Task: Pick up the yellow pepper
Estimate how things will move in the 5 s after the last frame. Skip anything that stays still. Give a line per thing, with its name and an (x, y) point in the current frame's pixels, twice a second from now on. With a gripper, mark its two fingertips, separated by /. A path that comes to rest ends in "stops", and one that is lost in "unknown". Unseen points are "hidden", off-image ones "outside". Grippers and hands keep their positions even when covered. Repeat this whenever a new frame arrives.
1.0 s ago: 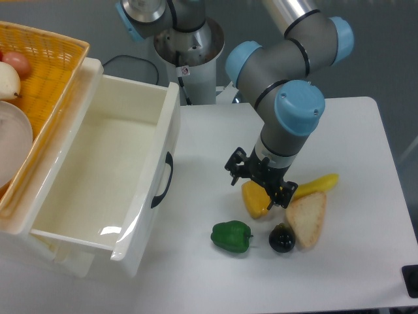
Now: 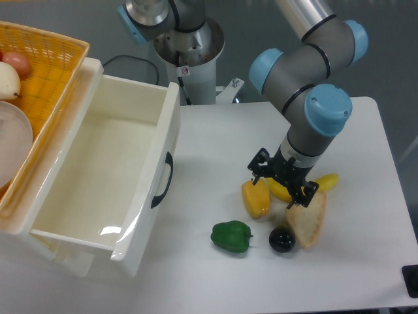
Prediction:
yellow bell pepper: (256, 199) (256, 199) (256, 199) (256, 199) (256, 199) (256, 199) (256, 199) (255, 201) (256, 202) (249, 196) (242, 190)
gripper: (289, 205)/(257, 183) (295, 195)/(263, 177) (290, 188)/(256, 179) (287, 197)/(253, 194) (275, 200)/(241, 196) (270, 198)/(237, 195) (267, 200)/(239, 196) (260, 202)/(248, 200) (259, 204)/(258, 204) (253, 200)/(251, 200) (245, 189)/(244, 188)

